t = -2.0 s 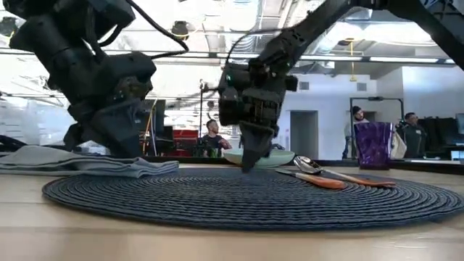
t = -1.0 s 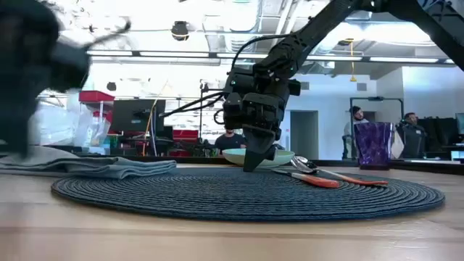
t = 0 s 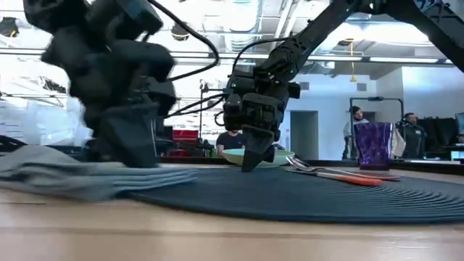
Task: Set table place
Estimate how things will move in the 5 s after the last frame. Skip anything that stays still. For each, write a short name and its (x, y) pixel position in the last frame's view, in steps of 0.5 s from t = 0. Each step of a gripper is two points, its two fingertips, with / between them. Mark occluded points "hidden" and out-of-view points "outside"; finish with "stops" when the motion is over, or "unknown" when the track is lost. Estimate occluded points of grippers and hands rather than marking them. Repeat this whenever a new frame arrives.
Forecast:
round dark woven placemat: (297, 192) (205, 201) (198, 201) (191, 198) (183, 194) (180, 192) stops
folded grey cloth napkin: (76, 175) (19, 172) (18, 172) (14, 168) (9, 163) (9, 161) (13, 162) stops
orange-handled knife: (342, 178) (305, 181) (302, 181) (295, 181) (289, 180) stops
orange-handled spoon: (337, 171) (319, 173) (315, 173) (312, 173) (309, 173) (308, 173) (309, 173) (308, 173) stops
left gripper: (149, 174)/(127, 168) (54, 173)/(51, 168) (60, 173)/(58, 168) outside outside outside outside (70, 141)/(67, 138) (125, 132)/(121, 129) (168, 108)/(165, 106) (177, 109)/(175, 107)
right gripper: (244, 172)/(248, 170) (244, 171)/(248, 169) (235, 168)/(239, 167) (231, 170)/(243, 167) (229, 172)/(251, 168) (243, 172)/(264, 168) (269, 169)/(280, 166) (289, 165)/(293, 163) (307, 156)/(310, 154) (313, 152)/(316, 150) (314, 150)/(318, 148)

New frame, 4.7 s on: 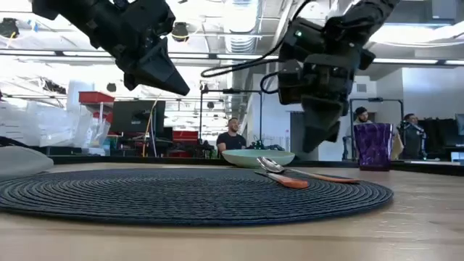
orange-handled spoon: (304, 173) (304, 173) (304, 173) (304, 173) (304, 173) (304, 173) (304, 173) (304, 173) (307, 169) (314, 172) (318, 174)
left gripper: (187, 94)/(184, 92) (170, 120)/(169, 117) (153, 145)/(154, 143) (136, 171)/(139, 168) (137, 171)/(141, 168) (138, 172)/(142, 169) (138, 172)/(143, 169) (139, 172)/(143, 169) (139, 172)/(144, 169) (141, 172)/(145, 169) (145, 172)/(149, 169)
right gripper: (306, 152)/(310, 150) (320, 149)/(324, 147) (334, 146)/(338, 144) (349, 143)/(352, 141) (350, 152)/(354, 150) (345, 167)/(348, 164) (361, 177)/(364, 175) (363, 178)/(366, 176) (352, 181)/(356, 178) (360, 180)/(364, 178) (351, 172)/(355, 169)

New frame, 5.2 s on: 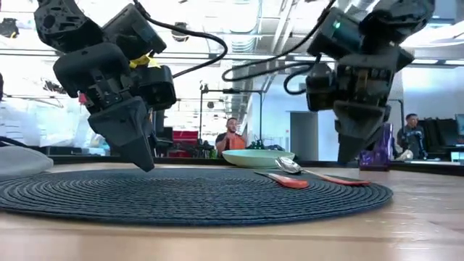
round dark woven placemat: (180, 192) (180, 192) (174, 192) (174, 192) (174, 192) (174, 192) (174, 192) (170, 193) (163, 194) (162, 194) (160, 194)
orange-handled knife: (286, 180) (286, 180) (281, 180) (281, 180) (281, 180) (281, 180) (281, 180) (277, 180) (272, 181) (270, 181) (267, 181)
orange-handled spoon: (318, 174) (318, 174) (313, 174) (313, 174) (313, 174) (312, 174) (312, 174) (309, 174) (305, 174) (302, 174) (299, 173)
left gripper: (147, 172)/(151, 169) (147, 172)/(151, 169) (147, 172)/(151, 169) (147, 172)/(151, 169) (149, 172)/(152, 169) (150, 172)/(154, 169) (152, 172)/(156, 169) (152, 173)/(156, 170) (153, 172)/(157, 169) (157, 170)/(160, 167) (161, 168)/(164, 165)
right gripper: (341, 166)/(345, 164) (337, 168)/(341, 166) (331, 178)/(335, 177) (327, 177)/(331, 175) (323, 177)/(327, 175) (314, 173)/(318, 171) (311, 173)/(316, 171) (309, 175)/(313, 173) (305, 176)/(309, 174) (303, 176)/(307, 173) (301, 175)/(305, 173)

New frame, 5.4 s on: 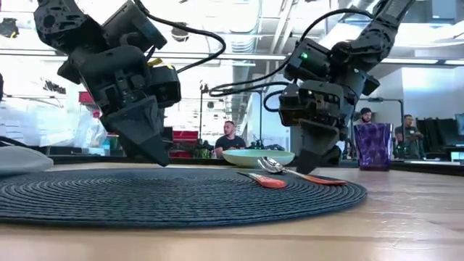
left gripper: (165, 167)/(167, 164) (165, 167)/(168, 164) (165, 167)/(168, 164) (166, 167)/(169, 164) (166, 167)/(169, 164) (169, 167)/(171, 164) (162, 174)/(165, 171) (153, 178)/(157, 175) stops
right gripper: (299, 175)/(304, 173) (292, 172)/(297, 170) (294, 173)/(298, 171) (292, 172)/(297, 170) (300, 174)/(304, 173) (299, 173)/(304, 172) (298, 173)/(302, 171) (297, 173)/(302, 171) (294, 174)/(298, 172) (283, 173)/(289, 171) (283, 173)/(288, 171)

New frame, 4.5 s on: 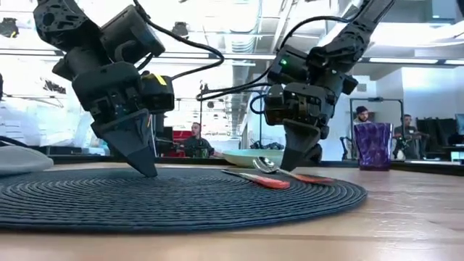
orange-handled knife: (261, 180) (262, 180) (263, 180) (264, 180) (265, 179) (266, 179) (266, 179) (271, 181) (273, 183) (271, 183) (270, 183)
right gripper: (283, 173)/(289, 171) (283, 173)/(288, 171) (262, 151)/(267, 149) (250, 154)/(254, 153) (237, 158)/(241, 156) (229, 160)/(233, 158) (228, 159)/(232, 158) (228, 167)/(232, 165) (218, 164)/(222, 161) (237, 161)/(240, 159) (264, 163)/(268, 162)

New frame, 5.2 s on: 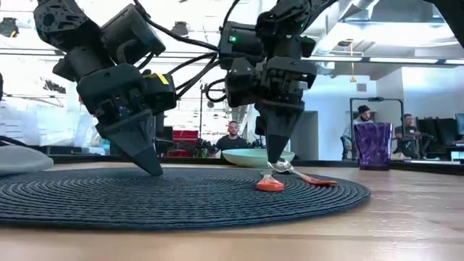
round dark woven placemat: (160, 194) (160, 194) (160, 194) (160, 194) (160, 194) (160, 194) (159, 191) (158, 188) (164, 188) (180, 189) (196, 188)
orange-handled knife: (270, 183) (270, 183) (270, 183) (267, 183) (264, 182) (266, 181) (258, 180) (249, 178) (251, 179) (261, 180) (278, 181)
orange-handled spoon: (298, 173) (298, 173) (298, 173) (298, 173) (298, 173) (298, 173) (295, 172) (292, 171) (295, 172) (305, 173) (318, 173)
left gripper: (157, 176)/(161, 174) (157, 176)/(161, 174) (157, 176)/(161, 174) (157, 176)/(161, 174) (157, 176)/(161, 174) (157, 176)/(161, 174) (177, 147)/(180, 145) (164, 134)/(167, 131) (134, 164)/(137, 161) (165, 158)/(168, 155) (176, 115)/(178, 112)
right gripper: (271, 163)/(275, 162) (271, 167)/(274, 166) (270, 170)/(273, 170) (267, 173)/(270, 172) (263, 175)/(267, 174) (261, 144)/(264, 143) (263, 118)/(266, 117) (279, 117)/(282, 115) (300, 115)/(304, 113) (306, 92)/(309, 91) (312, 73)/(315, 71)

